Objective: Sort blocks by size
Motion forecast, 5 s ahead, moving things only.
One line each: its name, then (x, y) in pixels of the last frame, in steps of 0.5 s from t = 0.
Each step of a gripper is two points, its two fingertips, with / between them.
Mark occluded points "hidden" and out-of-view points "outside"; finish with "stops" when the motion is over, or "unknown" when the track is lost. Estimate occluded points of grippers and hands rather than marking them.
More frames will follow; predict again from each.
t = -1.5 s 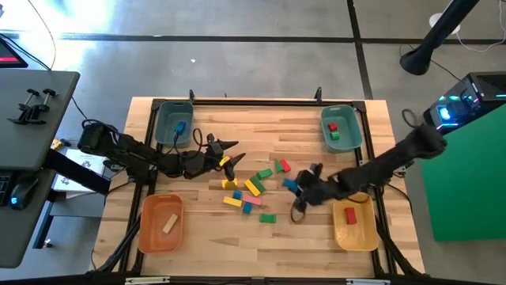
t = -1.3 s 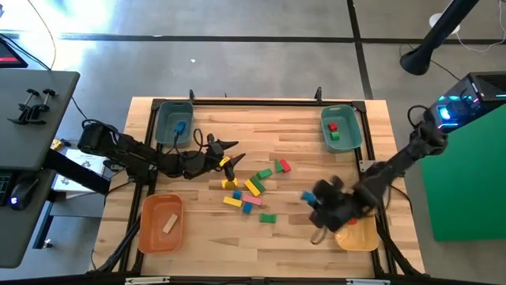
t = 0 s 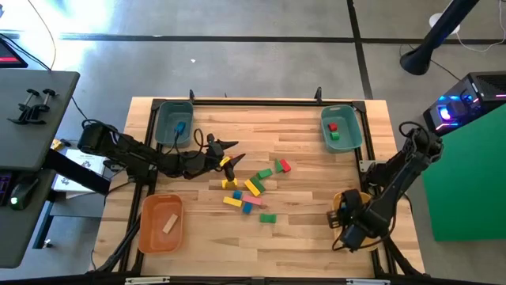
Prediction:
robot's left gripper: (239, 143)/(245, 154) (239, 143)/(245, 154) (239, 143)/(245, 154) (239, 143)/(245, 154) (239, 143)/(245, 154) (239, 143)/(245, 154) (239, 143)/(245, 153) (240, 142)/(246, 153) (247, 148)/(252, 160) (245, 172)/(248, 185) (229, 196)/(227, 208)
robot's right gripper: (344, 214)/(350, 212) (343, 211)/(350, 210) (336, 211)/(344, 209) (340, 213)/(348, 211) (339, 212)/(346, 210) (338, 212)/(345, 210) (342, 212)/(353, 209) (314, 194)/(322, 183) (276, 183)/(280, 171) stops

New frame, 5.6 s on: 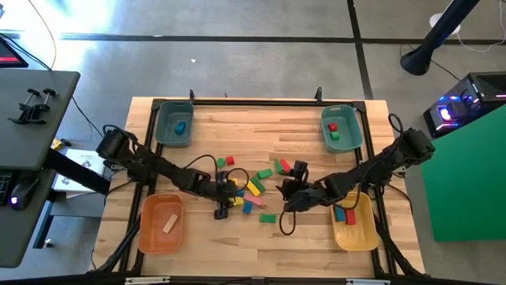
long yellow block: (235, 200) hidden hidden hidden hidden (163, 221) stops
robot's left gripper: (232, 197)/(232, 204) (205, 199)/(206, 202) (163, 215)/(166, 217) (160, 217)/(163, 219) (147, 216)/(154, 224) (192, 191)/(196, 199) (222, 130)/(228, 138) (219, 147)/(220, 157) (211, 150)/(216, 158) (221, 149)/(225, 158) (239, 139)/(241, 149)
robot's right gripper: (276, 185)/(279, 174) (276, 186)/(278, 174) (275, 186)/(278, 174) (275, 186)/(278, 174) (275, 186)/(277, 174) (275, 186)/(277, 174) (269, 168)/(271, 157) (267, 149)/(270, 139) (265, 147)/(269, 137) (264, 151)/(267, 140) (268, 129)/(273, 119)

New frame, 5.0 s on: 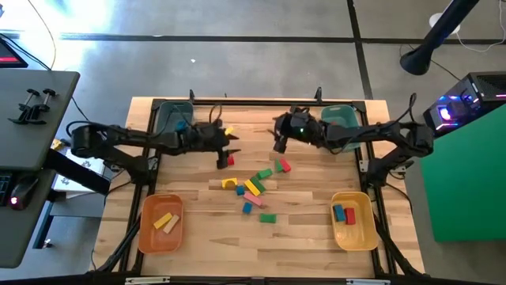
green rectangular block: (264, 173) (264, 173) (264, 173) (264, 173) (264, 173) (265, 173) (255, 158) (221, 122) hidden hidden (179, 117)
robot's left gripper: (239, 139)/(241, 149) (241, 131)/(242, 140) (249, 147)/(249, 158) (254, 165)/(256, 175) (259, 164)/(264, 176) (260, 168)/(264, 178) (257, 164)/(258, 168) (200, 117)/(204, 121) (173, 124)/(177, 127) (170, 126)/(177, 130) (174, 114)/(182, 118)
robot's right gripper: (268, 129)/(273, 119) (274, 99)/(280, 89) (269, 114)/(273, 104) (269, 152)/(270, 141) (279, 160)/(281, 148) (283, 163)/(286, 151) stops

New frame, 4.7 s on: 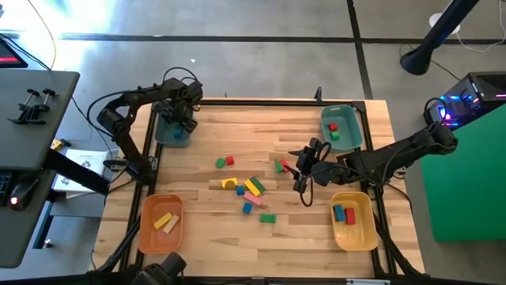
small green cube: (221, 163) (221, 163) (221, 163) (221, 163) (221, 163) (222, 163) (223, 162) (231, 164) (243, 168) (246, 171) (247, 172)
robot's left gripper: (170, 124)/(177, 129) (187, 105)/(194, 110) (235, 123)/(239, 131) (247, 141)/(250, 150) (232, 155)/(235, 163) (217, 159)/(223, 165) (220, 163)/(225, 169) (226, 166)/(229, 169) (247, 167)/(248, 172) (247, 169)/(248, 174) (249, 171)/(249, 176)
robot's right gripper: (284, 165)/(289, 153) (284, 165)/(289, 153) (281, 169)/(286, 158) (264, 167)/(267, 156) (256, 169)/(259, 159) (256, 169)/(258, 159) (255, 172)/(258, 162) (253, 167)/(255, 157) (250, 174)/(251, 163) (250, 176)/(249, 165) (250, 179)/(248, 168)

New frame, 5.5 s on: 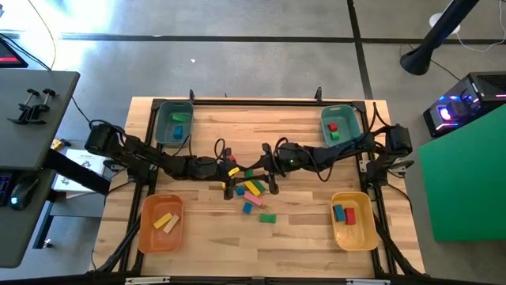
small green cube: (248, 173) (266, 161) hidden hidden (342, 142) stops
robot's left gripper: (250, 172)/(251, 178) (251, 167)/(252, 177) (252, 164)/(253, 175) (252, 161)/(253, 172) (251, 162)/(253, 173) (251, 162)/(253, 172) (251, 162)/(253, 172) (251, 167)/(253, 178) (248, 184)/(251, 195) (255, 197)/(259, 208) (265, 202)/(269, 213)
robot's right gripper: (249, 177)/(248, 170) (278, 153)/(280, 147) (330, 134)/(334, 130) (336, 139)/(341, 133) (339, 129)/(346, 121) (321, 131)/(329, 121) (285, 175)/(286, 163) (283, 209)/(279, 197) (273, 228)/(269, 216) (274, 230)/(270, 218) (271, 229)/(266, 220)

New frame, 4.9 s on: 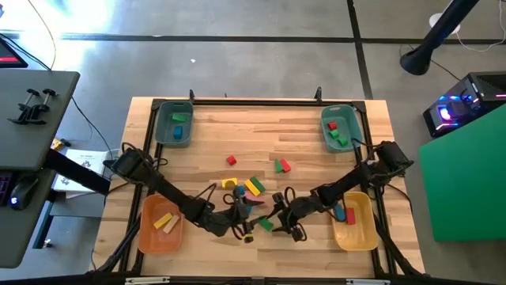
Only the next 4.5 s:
green rectangular block: (266, 224) (265, 223) (265, 224) (265, 224) (318, 226) (345, 215) hidden hidden hidden (357, 220)
robot's left gripper: (265, 203)/(268, 215) (265, 201)/(269, 213) (265, 204)/(268, 215) (265, 204)/(268, 215) (264, 203)/(267, 215) (265, 202)/(268, 214) (265, 202)/(268, 214) (265, 202)/(268, 213) (264, 204)/(267, 216) (240, 204)/(243, 216)
robot's right gripper: (272, 231)/(267, 220) (270, 228)/(269, 226) (271, 231)/(267, 224) (269, 229)/(269, 228) (325, 237)/(324, 235) (346, 220)/(346, 219) (355, 220)/(356, 215) (354, 223)/(356, 218) (322, 223)/(322, 218) (287, 218)/(286, 209)

